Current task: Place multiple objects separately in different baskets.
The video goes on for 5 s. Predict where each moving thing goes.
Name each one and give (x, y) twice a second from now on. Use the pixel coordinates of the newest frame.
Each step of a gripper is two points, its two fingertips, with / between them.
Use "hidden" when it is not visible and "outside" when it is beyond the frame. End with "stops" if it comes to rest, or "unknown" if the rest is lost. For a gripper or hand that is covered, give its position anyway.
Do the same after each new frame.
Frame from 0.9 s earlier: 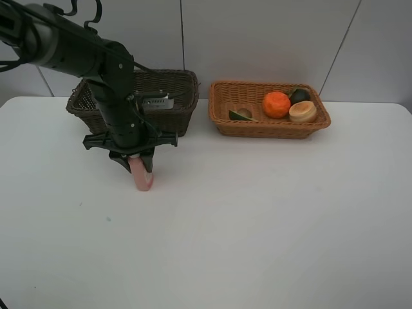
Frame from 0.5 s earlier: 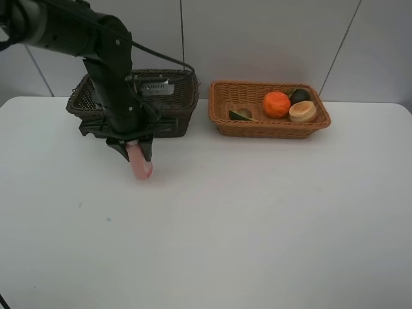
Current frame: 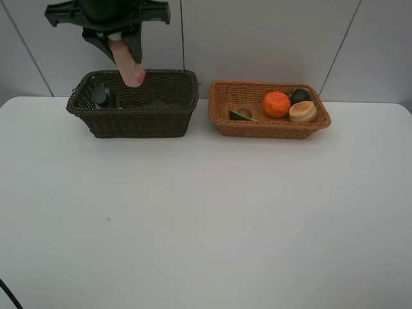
pink bottle with white cap: (126, 61) (140, 83) (147, 97) (157, 97) (177, 101) (181, 100) stops
black robot gripper: (116, 63)/(138, 62) (131, 83)/(149, 83) (139, 95)/(155, 96) (134, 98)/(160, 99) (128, 99)/(165, 101) (112, 74)/(155, 76) outside outside outside outside outside

